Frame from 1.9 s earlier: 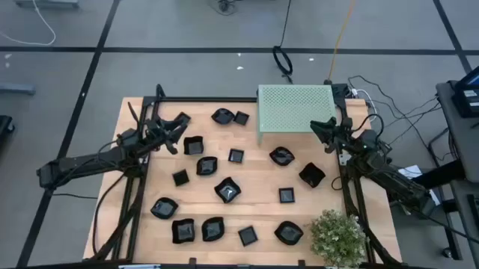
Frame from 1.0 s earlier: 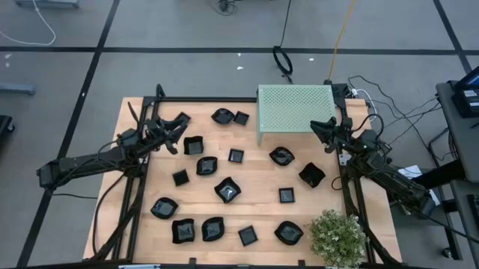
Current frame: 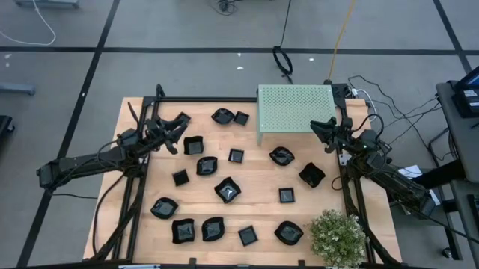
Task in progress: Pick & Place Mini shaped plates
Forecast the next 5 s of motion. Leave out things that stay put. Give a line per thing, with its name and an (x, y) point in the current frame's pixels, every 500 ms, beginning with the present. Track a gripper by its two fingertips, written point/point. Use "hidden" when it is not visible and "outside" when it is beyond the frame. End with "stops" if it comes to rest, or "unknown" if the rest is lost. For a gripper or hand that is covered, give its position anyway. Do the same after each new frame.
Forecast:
robot's right gripper: (308, 127)/(308, 125) (308, 127)/(308, 125) (308, 127)/(308, 125) (308, 127)/(308, 125) (308, 127)/(308, 125) (308, 127)/(308, 125) (312, 120)/(312, 119) (315, 118)/(315, 116) (316, 116)/(316, 115) (321, 113)/(321, 112) (312, 116)/(313, 114)

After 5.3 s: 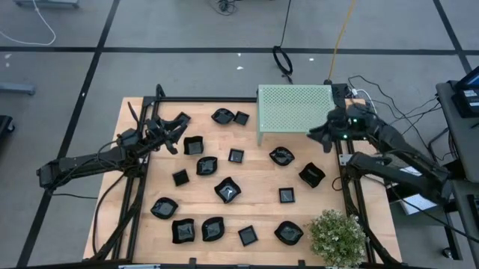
black wavy square plate: (312, 175) (312, 175) (312, 175) (312, 175) (315, 178) (314, 149) (312, 111) hidden hidden hidden (321, 103)
robot's right gripper: (306, 136)/(308, 132) (301, 167)/(303, 161) (301, 187)/(304, 180) (302, 182)/(308, 176) (306, 183)/(307, 181) (290, 177)/(290, 177) (300, 111)/(300, 111) (309, 103)/(309, 103) (313, 114)/(313, 114) (316, 113)/(317, 109) (304, 129)/(307, 123)

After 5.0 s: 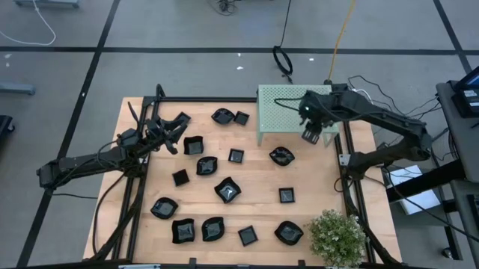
black leaf-shaped plate: (281, 156) (281, 156) (281, 156) (281, 155) (281, 153) hidden hidden hidden hidden (299, 105) (299, 105)
robot's right gripper: (307, 127)/(310, 122) (289, 163)/(290, 158) (284, 167)/(284, 162) (283, 166)/(283, 161) (282, 163)/(282, 163) (282, 130)/(282, 130) (280, 116)/(280, 116) (290, 110)/(290, 110) (291, 112)/(293, 110) (275, 128)/(280, 124) (278, 178)/(278, 172)

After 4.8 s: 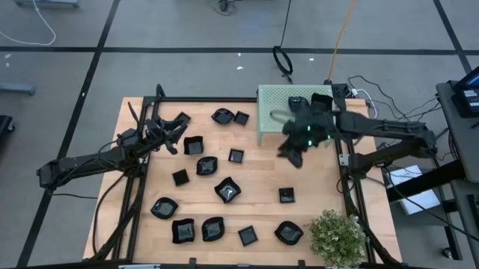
black leaf-shaped plate: (289, 232) (289, 232) (289, 232) (289, 232) (289, 232) (289, 232) (290, 234) (288, 221) (278, 169) (289, 120) (298, 104)
robot's left gripper: (185, 121)/(188, 126) (185, 121)/(188, 126) (185, 121)/(188, 126) (185, 121)/(186, 124) (184, 119)/(185, 123) (185, 121)/(186, 124) (186, 122)/(186, 125) (186, 122)/(186, 125) (182, 117)/(183, 120) (179, 114)/(181, 117) (176, 109)/(178, 113)
robot's right gripper: (277, 158)/(278, 152) (286, 187)/(286, 181) (293, 197)/(292, 191) (295, 204)/(294, 197) (288, 220)/(286, 214) (288, 223)/(286, 217) (288, 229)/(285, 224) (286, 227)/(285, 227) (276, 169)/(276, 169) (298, 104)/(298, 104) (304, 92)/(304, 92)

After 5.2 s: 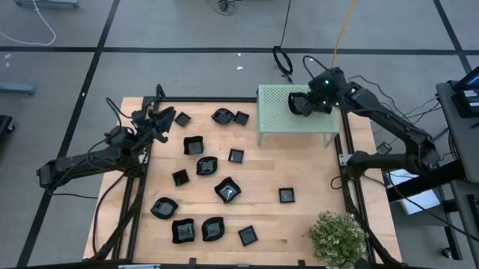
black leaf-shaped plate: (299, 105) (299, 105) (299, 105) (299, 105) (300, 102) (300, 99) (299, 98) stops
robot's right gripper: (304, 97)/(304, 97) (302, 98)/(304, 96) (304, 91)/(309, 86) (303, 96)/(309, 91) (304, 95)/(307, 92) (304, 87)/(305, 87) (307, 85)/(309, 83) (300, 90)/(308, 87) (298, 92)/(306, 90) (303, 95)/(305, 94) (305, 89)/(305, 89)

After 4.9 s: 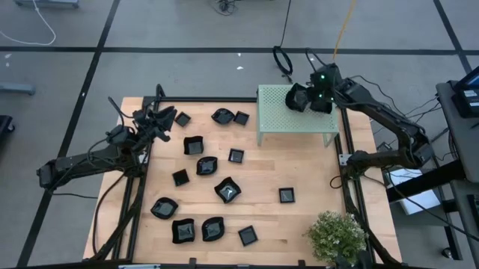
small black square plate: (287, 195) (287, 195) (287, 195) (287, 195) (287, 195) (287, 195) (286, 195) (285, 196) (284, 197) (282, 190) (278, 171)
robot's right gripper: (304, 91)/(304, 91) (300, 92)/(300, 92) (301, 91)/(305, 88) (295, 97)/(299, 94) (279, 146)/(281, 140) (286, 181)/(285, 174) (291, 196)/(289, 189) (290, 207)/(287, 201) (288, 205)/(286, 200) (285, 196)/(285, 196) (276, 161)/(276, 161)

